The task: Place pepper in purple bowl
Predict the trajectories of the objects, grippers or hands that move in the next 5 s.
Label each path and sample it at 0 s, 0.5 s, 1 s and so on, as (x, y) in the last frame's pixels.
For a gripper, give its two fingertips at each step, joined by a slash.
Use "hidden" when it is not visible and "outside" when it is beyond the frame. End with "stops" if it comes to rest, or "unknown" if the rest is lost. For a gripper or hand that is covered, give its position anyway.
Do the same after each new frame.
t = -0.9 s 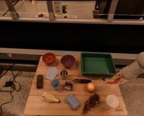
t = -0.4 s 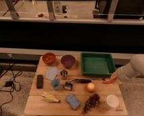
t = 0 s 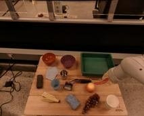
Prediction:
red chili pepper: (101, 82) (94, 80) (85, 79) (80, 79) (76, 79) (77, 79) (75, 77) (68, 74) (62, 69) (61, 67) (61, 65)
robot's right gripper: (105, 81)/(103, 79) (96, 79)/(95, 77) (89, 78)/(88, 75) (78, 77)/(77, 75) (81, 77)/(80, 75) (82, 78)/(81, 75) (81, 77)/(80, 75) (70, 72)/(69, 71) (64, 68)/(63, 67) (63, 67)/(62, 65) (63, 64)/(62, 63)

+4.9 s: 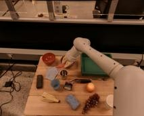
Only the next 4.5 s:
red chili pepper: (61, 66) (60, 60) (63, 59) (64, 59) (65, 59) (65, 60) (66, 63) stops
robot's right gripper: (63, 65)/(62, 64) (62, 60)/(61, 58) (64, 59)/(63, 57) (66, 58)/(65, 56) (68, 60)/(64, 55) (70, 62)/(62, 52) stops

